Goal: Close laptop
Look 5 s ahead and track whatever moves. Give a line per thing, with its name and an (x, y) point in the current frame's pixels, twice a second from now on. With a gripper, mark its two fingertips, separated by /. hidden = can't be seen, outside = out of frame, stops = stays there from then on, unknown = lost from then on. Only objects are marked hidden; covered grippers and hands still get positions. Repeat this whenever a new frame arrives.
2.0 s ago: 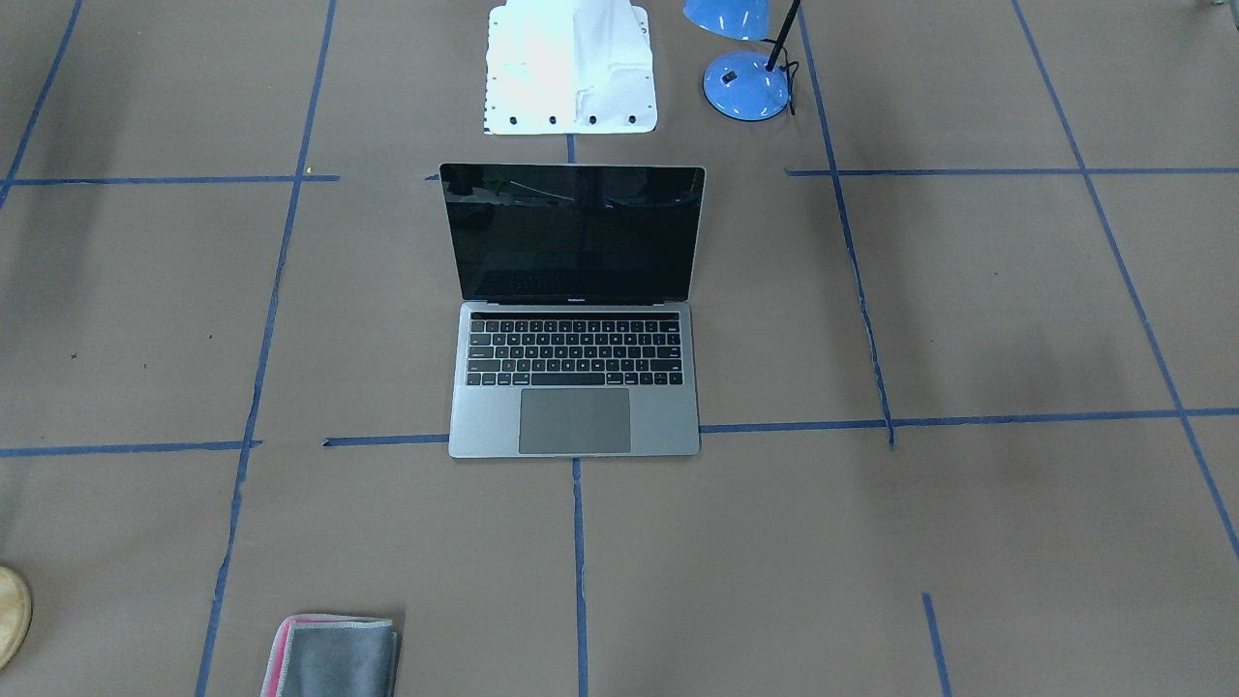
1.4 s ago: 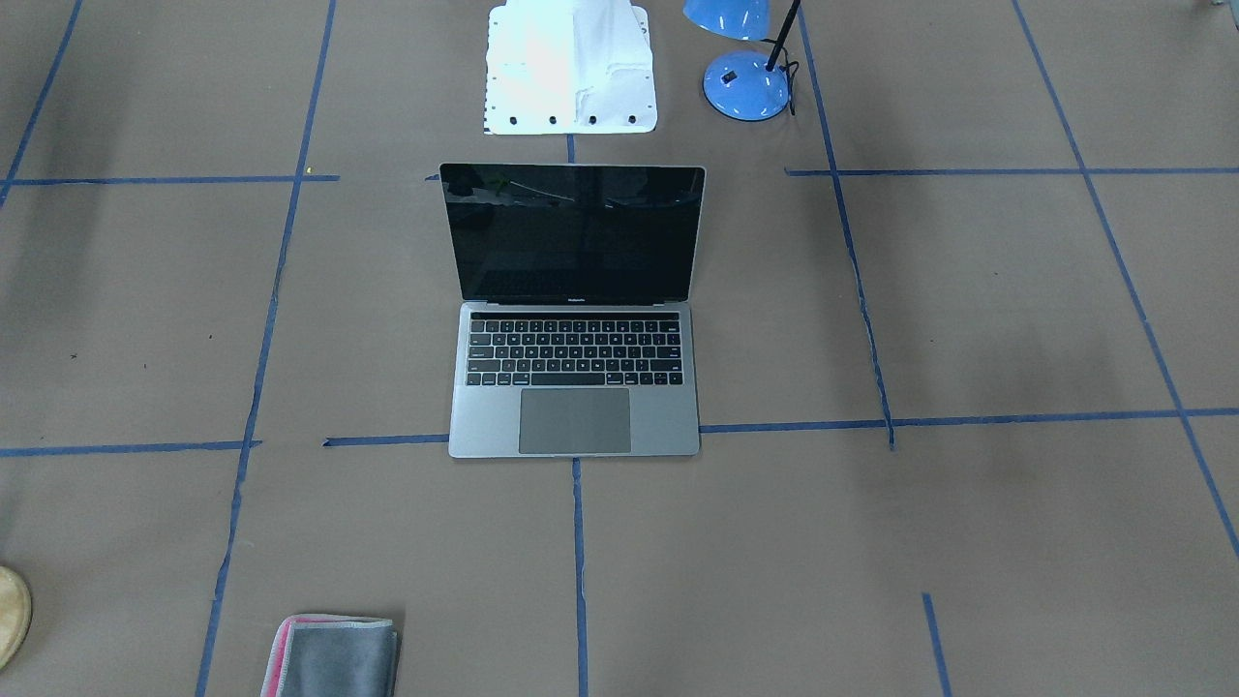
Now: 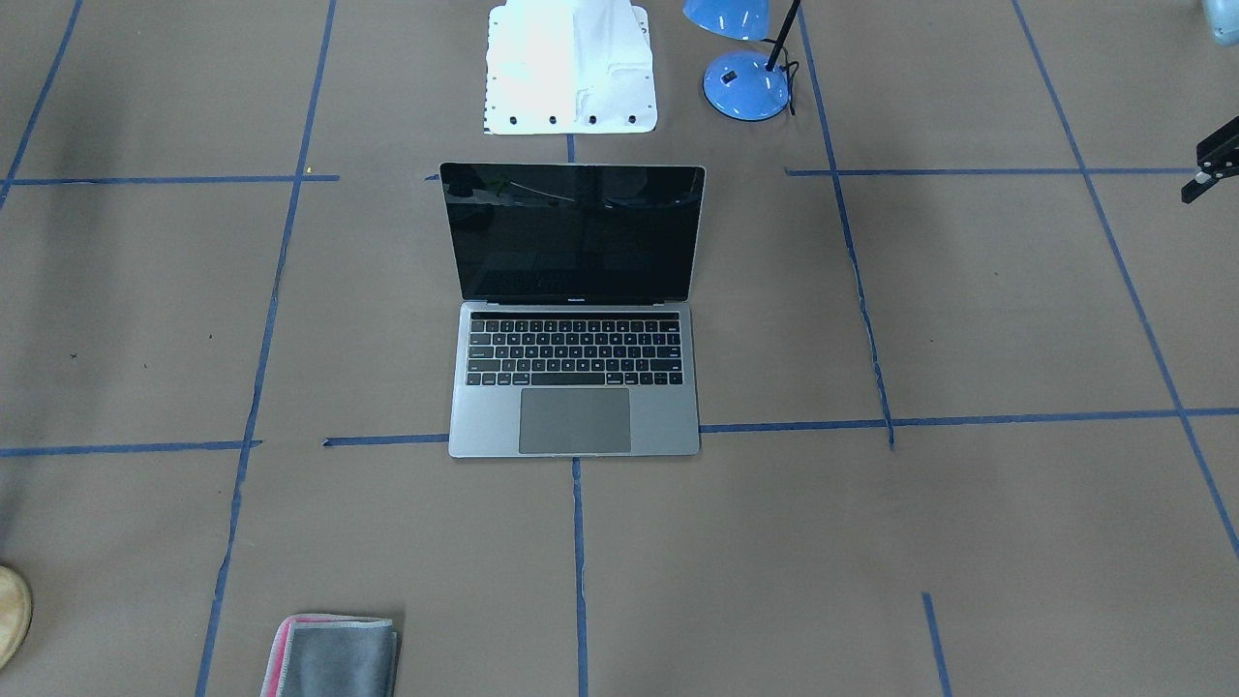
grey laptop: (573, 310) (573, 310) (573, 310) (573, 310) (573, 310) (573, 310) (573, 310) (573, 310) (573, 313) (573, 321) (573, 336)
robot's left gripper: (1206, 235)/(1133, 204) (1047, 229)/(989, 201) (920, 212)/(870, 182) (796, 198)/(750, 168) (707, 182)/(671, 157) (667, 165)/(666, 165) (660, 167)/(660, 166) (667, 182)/(667, 181) (671, 203)/(671, 203) (672, 211)/(672, 210) (678, 221)/(678, 220)
robot's right gripper: outside (110, 201)/(50, 235) (259, 187)/(208, 223) (363, 159)/(316, 195) (430, 138)/(397, 168) (467, 143)/(461, 149) (483, 149)/(483, 149) (480, 154)/(479, 154) (486, 164)/(486, 164) (484, 189)/(484, 189) (481, 213)/(480, 213)

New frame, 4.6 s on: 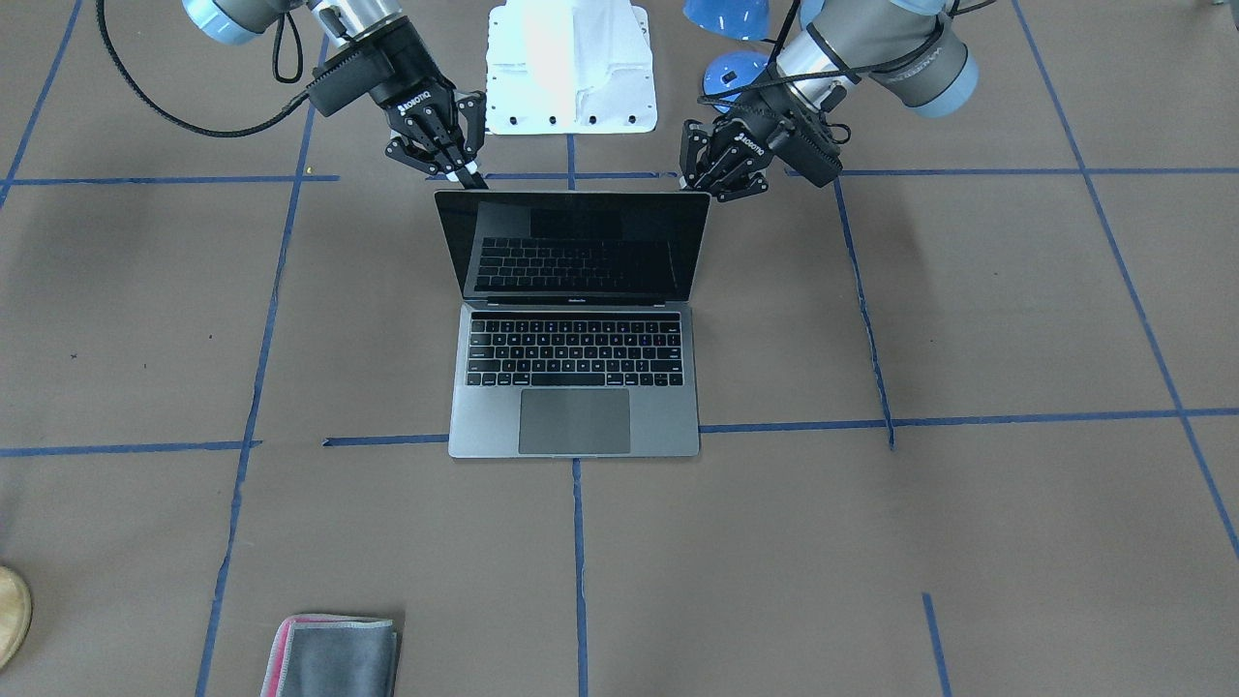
grey laptop: (573, 323) (573, 341) (573, 358) (573, 369) (573, 378) stops
robot's left gripper: (672, 211)/(672, 211) (679, 224)/(678, 223) (673, 248)/(673, 248) (672, 291)/(672, 291) (675, 321)/(675, 321) (676, 353)/(676, 353) (682, 363)/(676, 363) (735, 351)/(689, 347) (848, 307)/(787, 303) (1068, 255)/(997, 244) outside/(1201, 196)
robot's right gripper: (487, 195)/(486, 195) (478, 221)/(478, 221) (484, 259)/(484, 259) (490, 300)/(490, 300) (486, 321)/(486, 321) (490, 352)/(490, 352) (494, 359)/(490, 359) (489, 337)/(443, 337) (435, 311)/(360, 317) (308, 293)/(227, 308) (48, 272)/outside

